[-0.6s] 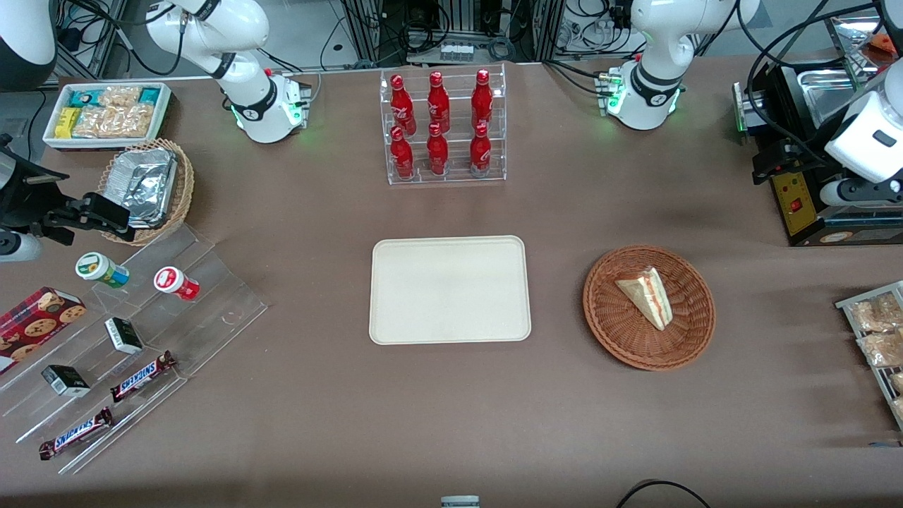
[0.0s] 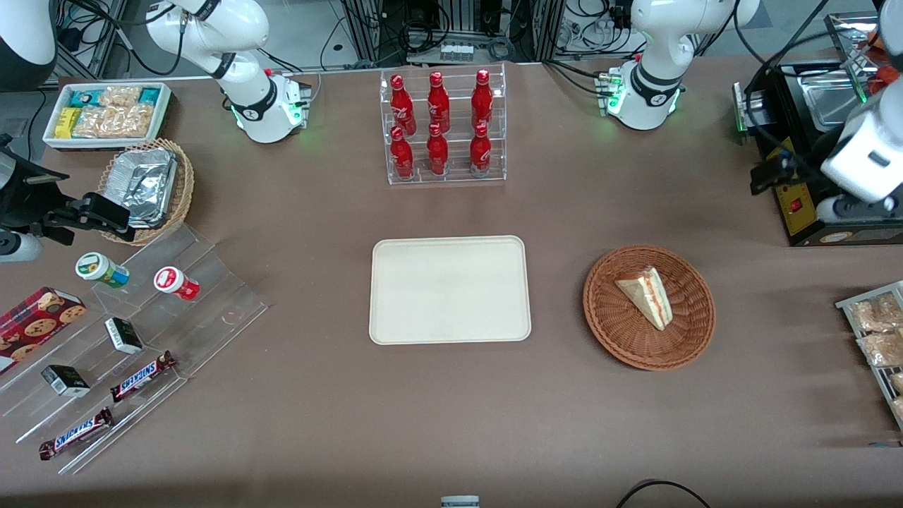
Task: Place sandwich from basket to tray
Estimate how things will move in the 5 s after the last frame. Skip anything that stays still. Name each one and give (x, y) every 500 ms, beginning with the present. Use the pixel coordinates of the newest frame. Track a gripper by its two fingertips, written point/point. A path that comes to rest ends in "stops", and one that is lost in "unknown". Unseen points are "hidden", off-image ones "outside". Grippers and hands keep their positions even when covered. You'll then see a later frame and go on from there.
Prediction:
triangular sandwich: (646, 296) (646, 296) (646, 296) (646, 296) (646, 296) (651, 291) (614, 285) (561, 282) (518, 280) (476, 279) (450, 278)
gripper: (754, 191)/(811, 187) (721, 263)/(765, 247) (666, 299)/(695, 272) (644, 304)/(670, 277) (640, 298)/(658, 279) (645, 293)/(651, 287) (634, 268)/(639, 265) (523, 254)/(529, 252) (464, 268)/(470, 267) (447, 266)/(453, 266) (437, 275)/(467, 270)

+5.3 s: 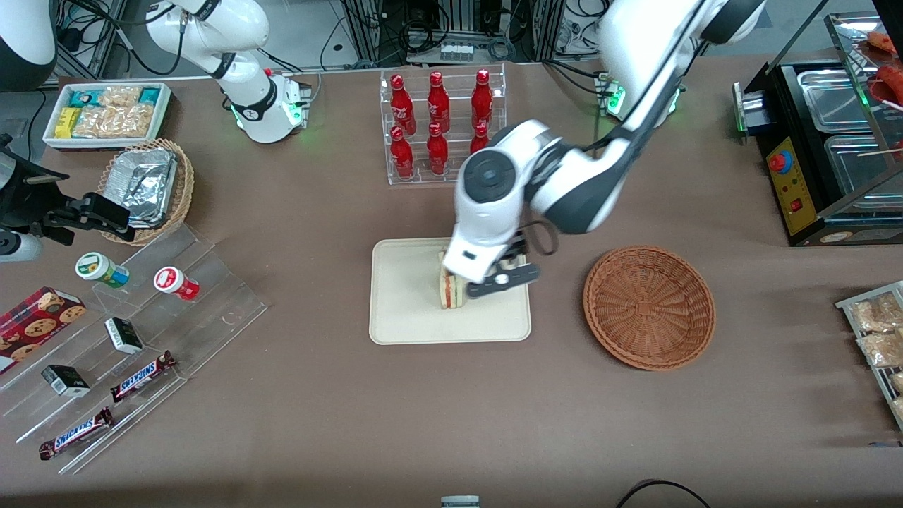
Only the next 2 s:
gripper: (465, 273)/(507, 261) (575, 263)/(620, 241) (680, 239)/(731, 224) (711, 207)/(763, 196) (725, 205)/(776, 193)

